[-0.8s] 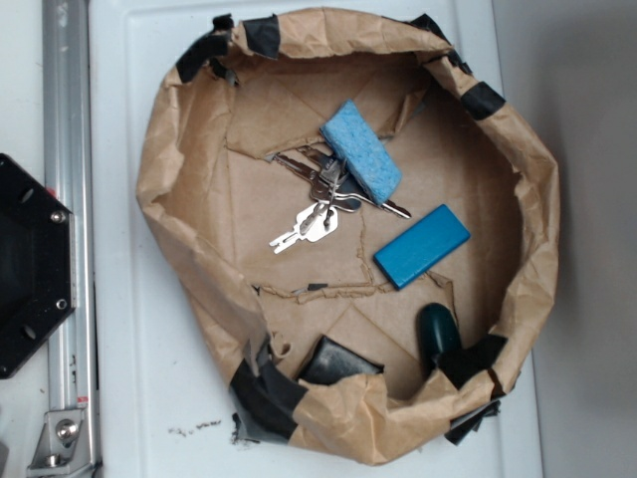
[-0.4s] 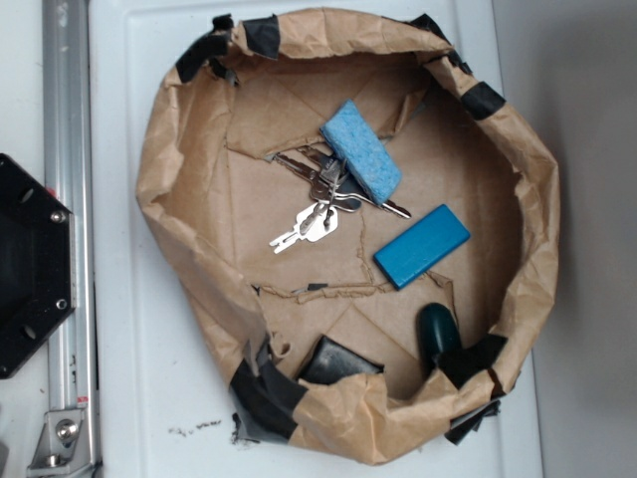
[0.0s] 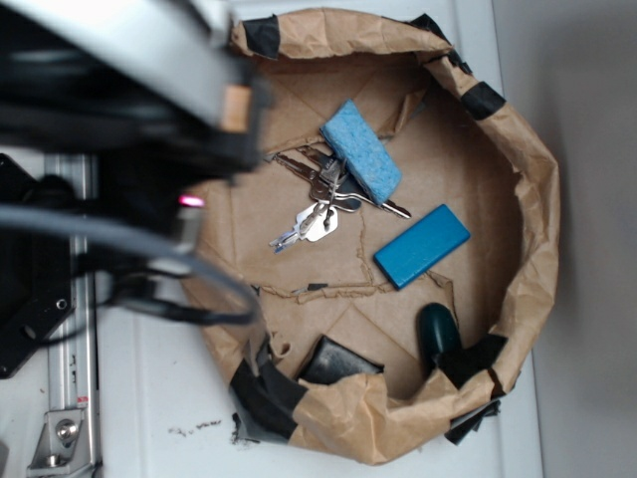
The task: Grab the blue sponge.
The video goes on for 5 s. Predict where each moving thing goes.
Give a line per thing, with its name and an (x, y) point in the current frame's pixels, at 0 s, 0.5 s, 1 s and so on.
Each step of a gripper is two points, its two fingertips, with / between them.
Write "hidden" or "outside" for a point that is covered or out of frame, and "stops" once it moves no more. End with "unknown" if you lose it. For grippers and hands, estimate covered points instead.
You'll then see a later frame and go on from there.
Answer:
light blue sponge: (360, 152) hidden (360, 152) (360, 152) hidden hidden hidden hidden (356, 151) (355, 155) (352, 164)
bunch of metal keys: (326, 197) (326, 198) (325, 200) (324, 201) (325, 204) (322, 206) (317, 209) stops
black robot gripper: (164, 164)/(237, 149) (287, 145)/(381, 178) (279, 123)/(371, 147) (299, 131)/(379, 157) (316, 153)/(388, 179) (318, 160)/(383, 185) (324, 167)/(392, 191) (334, 171)/(400, 190) (352, 175)/(389, 143) (353, 179)/(376, 127) (346, 185)/(365, 141)

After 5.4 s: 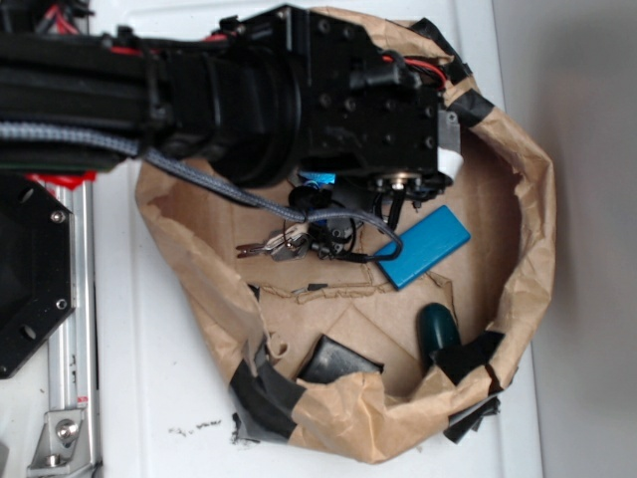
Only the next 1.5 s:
light blue sponge: (350, 174) (342, 172) (333, 169) hidden
black robot gripper: (345, 192)/(358, 154) (337, 190)/(350, 152) (336, 216)/(347, 173) (325, 274)/(333, 220)

